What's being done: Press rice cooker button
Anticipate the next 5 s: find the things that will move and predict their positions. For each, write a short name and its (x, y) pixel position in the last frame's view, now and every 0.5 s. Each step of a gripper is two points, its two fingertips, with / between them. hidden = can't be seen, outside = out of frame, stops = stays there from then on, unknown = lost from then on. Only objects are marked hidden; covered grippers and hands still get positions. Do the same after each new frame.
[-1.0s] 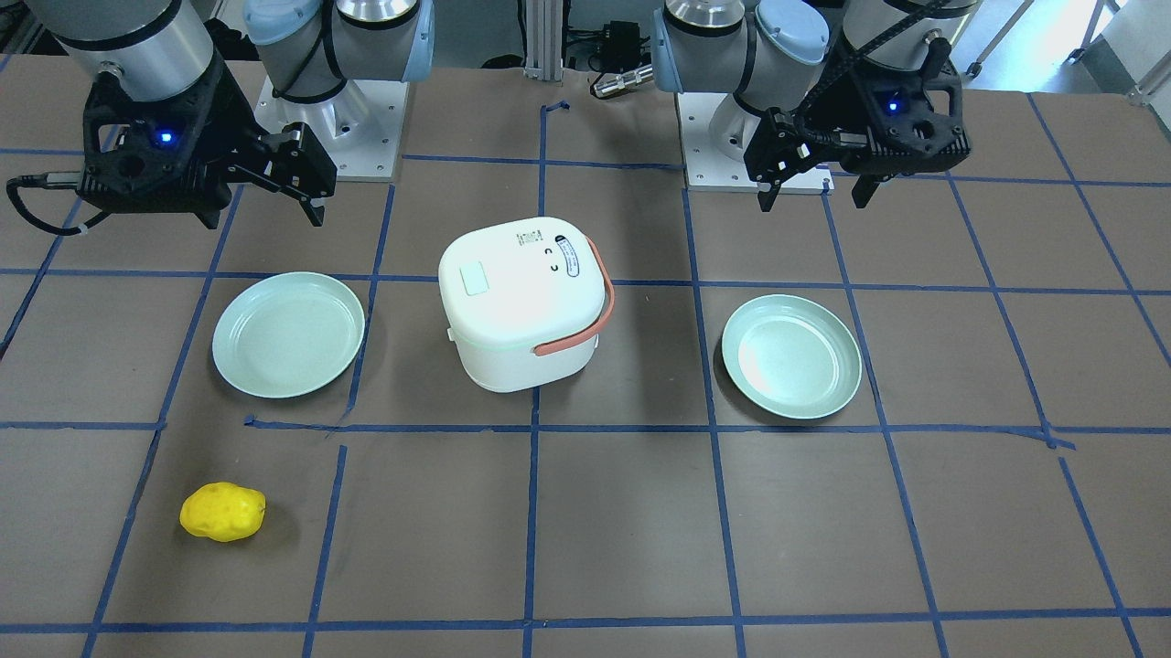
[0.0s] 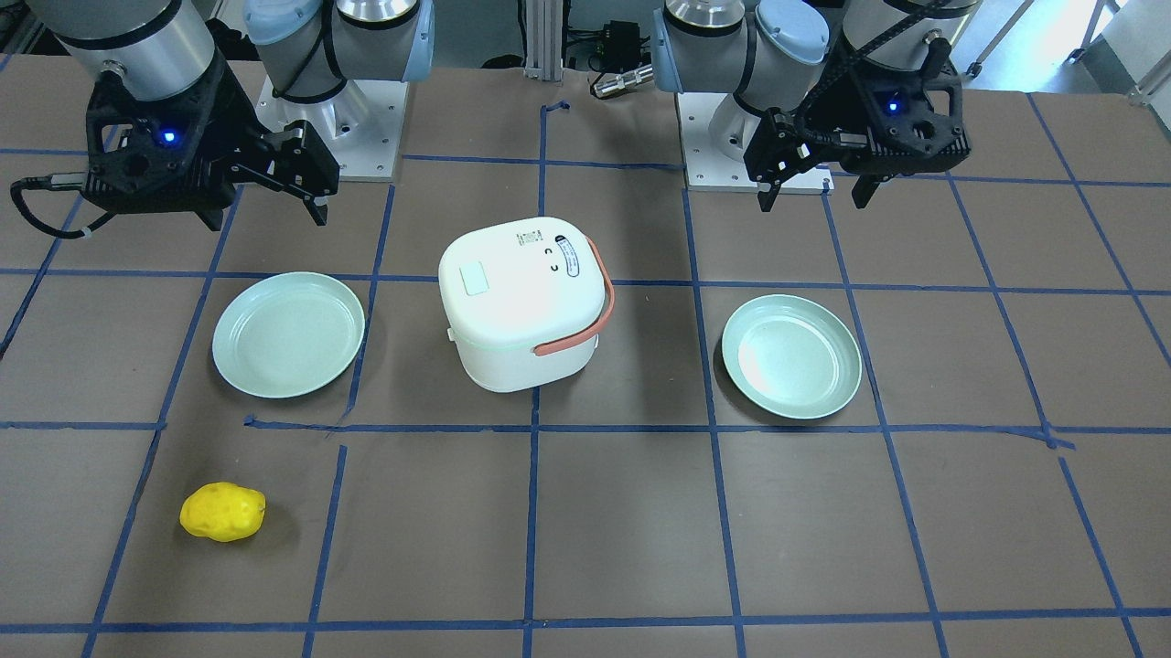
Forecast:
robot's right gripper: (319, 218)/(223, 222) (319, 221)/(223, 226) (321, 224)/(243, 226) (374, 238)/(372, 238) (461, 275)/(461, 275) (470, 279)/(470, 279) (475, 276)/(475, 276) (475, 275)/(475, 275) (487, 260)/(485, 261) (453, 228)/(386, 230) (330, 255)/(233, 251)

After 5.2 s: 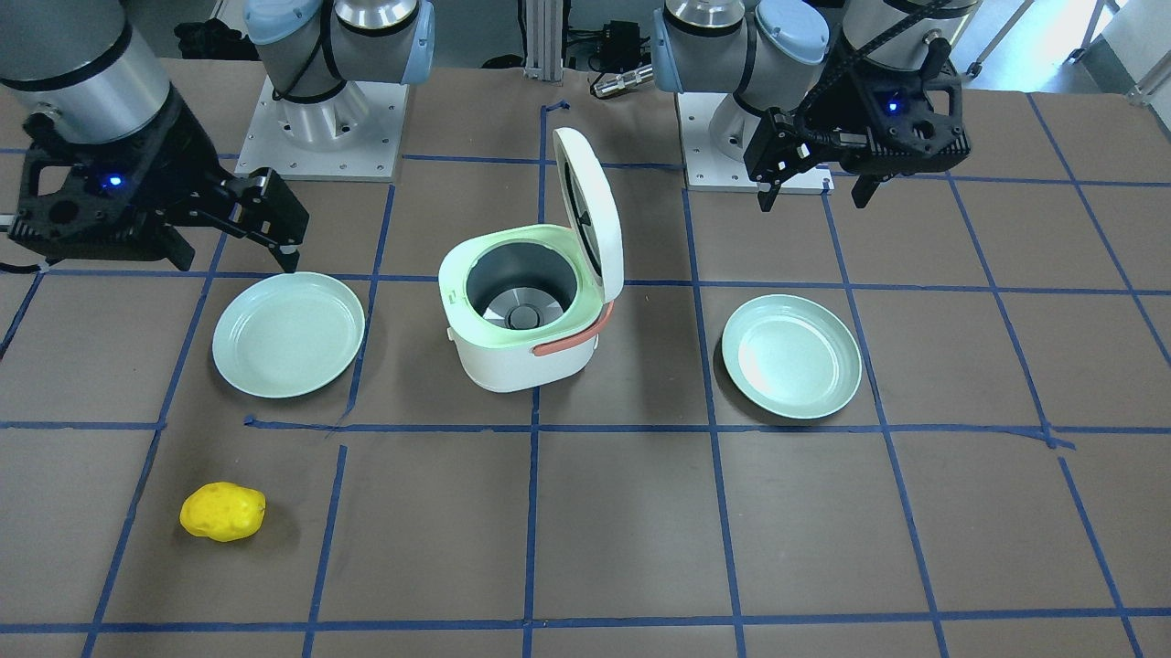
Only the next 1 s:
robot's right gripper: (291, 264)/(194, 261) (239, 263)/(139, 255) (262, 254)/(162, 245)

